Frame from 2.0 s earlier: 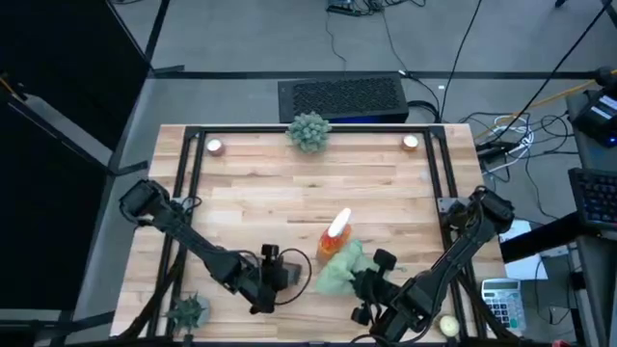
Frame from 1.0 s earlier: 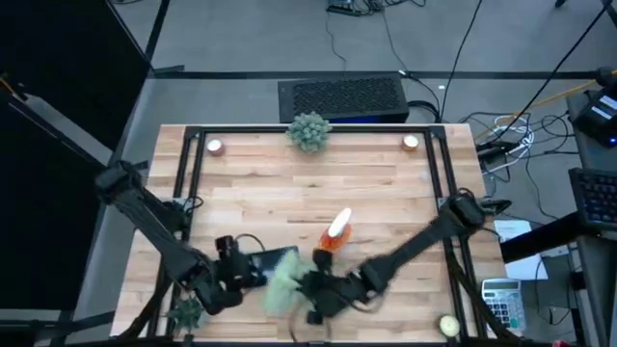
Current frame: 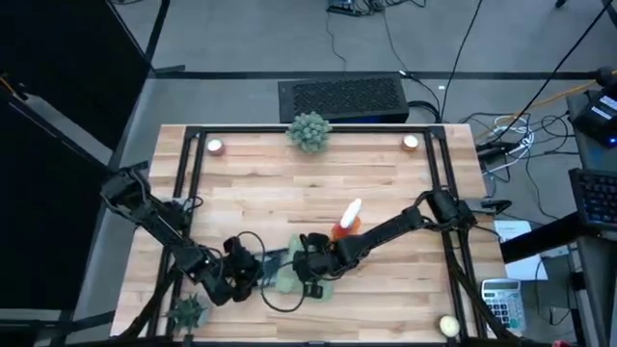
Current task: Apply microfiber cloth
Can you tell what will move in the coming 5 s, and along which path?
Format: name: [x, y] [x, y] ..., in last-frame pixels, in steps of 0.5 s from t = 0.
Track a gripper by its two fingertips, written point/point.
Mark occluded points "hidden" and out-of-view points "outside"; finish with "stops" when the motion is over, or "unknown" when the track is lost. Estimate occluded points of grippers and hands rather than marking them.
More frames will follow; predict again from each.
black tablet: [274, 267] [275, 268] [276, 269] [276, 269] [276, 269] [276, 269] [276, 270] [276, 272] [276, 274] [275, 278] [272, 280]
green microfiber cloth: [303, 269] [294, 265] [297, 265] [292, 273] [305, 272] [294, 273] [277, 275] [281, 259] [299, 262] [320, 287] [346, 290]
right gripper: [291, 262]/[291, 266] [286, 257]/[286, 261] [287, 259]/[287, 262] [282, 264]/[282, 268] [293, 266]/[293, 270] [286, 266]/[286, 270] [276, 265]/[276, 269] [273, 250]/[273, 253] [287, 256]/[287, 260] [305, 280]/[306, 284] [323, 277]/[324, 296]

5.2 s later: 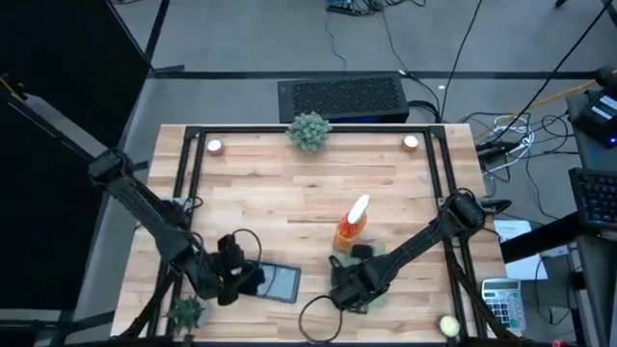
green microfiber cloth: [360, 277] [380, 271] [386, 269] stops
left gripper: [260, 269]/[256, 280] [255, 262]/[248, 278] [256, 249]/[253, 263] [260, 236]/[260, 249] [265, 225]/[267, 236] [270, 215]/[272, 227] [269, 204]/[270, 215] [258, 204]/[259, 215] [246, 205]/[245, 216] [244, 209]/[242, 220] [244, 211]/[241, 221]
right gripper: [331, 257]/[332, 293] [355, 245]/[355, 278] [371, 225]/[368, 248] [377, 212]/[374, 224] [378, 203]/[378, 206] [380, 207]/[380, 209] [382, 205]/[382, 207] [384, 200]/[384, 202] [387, 205]/[387, 207] stops

